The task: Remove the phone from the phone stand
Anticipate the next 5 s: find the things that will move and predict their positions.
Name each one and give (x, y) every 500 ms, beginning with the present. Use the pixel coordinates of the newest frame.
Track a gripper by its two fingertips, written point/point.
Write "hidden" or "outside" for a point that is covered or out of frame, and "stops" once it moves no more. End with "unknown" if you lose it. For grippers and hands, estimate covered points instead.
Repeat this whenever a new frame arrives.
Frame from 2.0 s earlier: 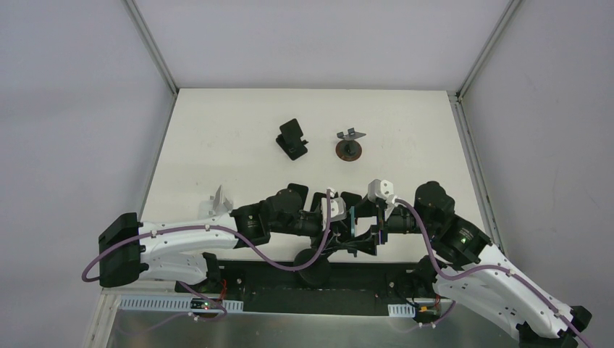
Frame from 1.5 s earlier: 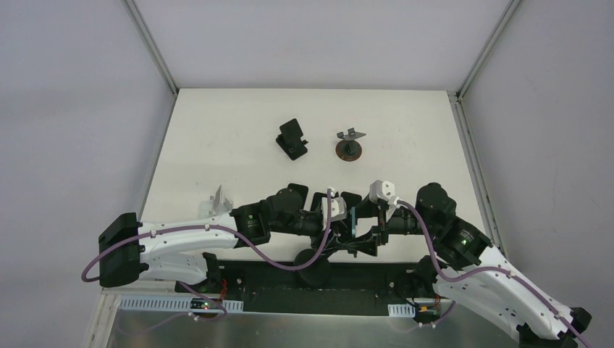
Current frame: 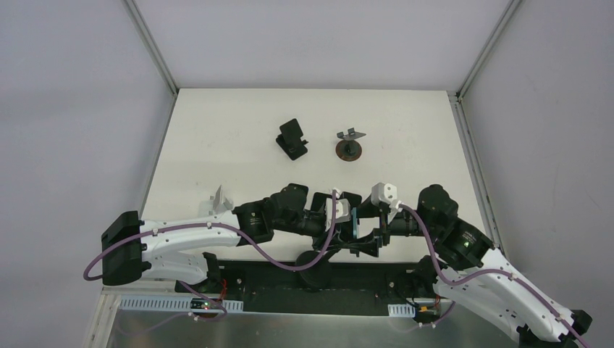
black phone with teal edge: (355, 230) (352, 227) (354, 230) (357, 232) (362, 239) (367, 245) (372, 242) (373, 207) (381, 206) (376, 212) (371, 220)
black clamp phone stand with round base: (326, 258) (325, 258) (328, 263) (330, 265) (331, 268) (334, 274) (337, 271) (325, 261) (318, 253) stops
robot's left gripper: (351, 235)/(352, 242) (351, 240)/(351, 247) (351, 239)/(351, 246) (352, 241)/(352, 249) (355, 249)/(354, 257) (356, 255)/(354, 263) (349, 250)/(348, 258) (332, 240)/(333, 248) (323, 231)/(324, 238) stops
robot's right gripper: (343, 244)/(345, 217) (341, 240)/(343, 215) (342, 233)/(340, 210) (345, 237)/(343, 212) (352, 248)/(346, 223) (358, 257)/(350, 232) (367, 268)/(357, 239) (357, 199)/(371, 188) (378, 185)/(398, 195) (370, 198)/(390, 208) (362, 210)/(383, 216)

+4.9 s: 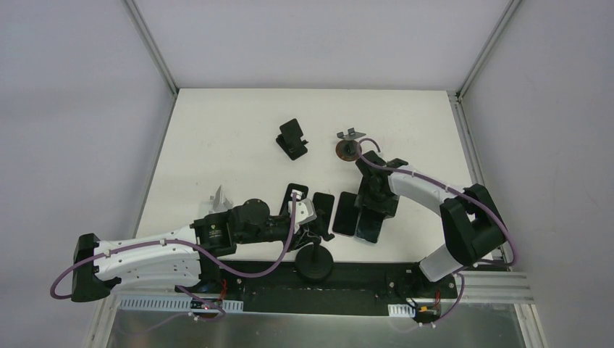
black clamp phone stand with round base: (315, 251) (315, 251) (315, 251) (315, 251) (315, 251) (314, 247) (304, 218) (262, 161) (228, 161) stops
black phone with purple edge: (346, 213) (341, 212) (333, 211) stops
robot's left gripper: (319, 229)/(321, 236) (318, 229)/(320, 236) (318, 229)/(320, 236) (318, 229)/(320, 236) (318, 229)/(321, 236) (318, 227)/(320, 234) (308, 188)/(312, 193) (254, 131)/(257, 132) (226, 122)/(226, 122) (195, 123)/(228, 120) (198, 164)/(230, 158)
robot's right gripper: (363, 210)/(383, 216) (355, 215)/(376, 219) (347, 216)/(368, 219) (352, 208)/(372, 213) (352, 208)/(372, 213) (349, 206)/(373, 213) (355, 193)/(379, 202) (360, 193)/(385, 202) (361, 196)/(386, 205) (360, 196)/(387, 205) (375, 171)/(397, 188)

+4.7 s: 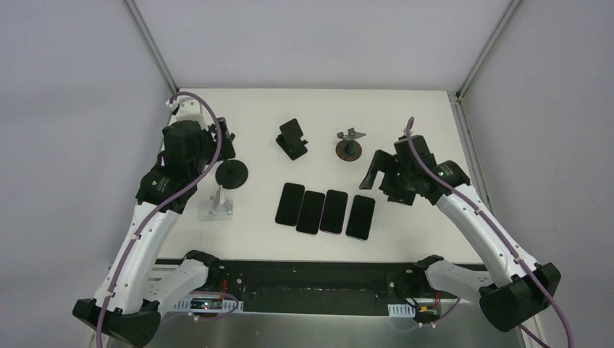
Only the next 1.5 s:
robot's left gripper: (196, 143)/(229, 138) (198, 177)/(229, 170) (195, 188)/(226, 181) (193, 190)/(224, 183)
robot's right gripper: (362, 186)/(388, 197) (396, 156)/(418, 176) (417, 157)/(440, 172) (422, 161)/(448, 173)

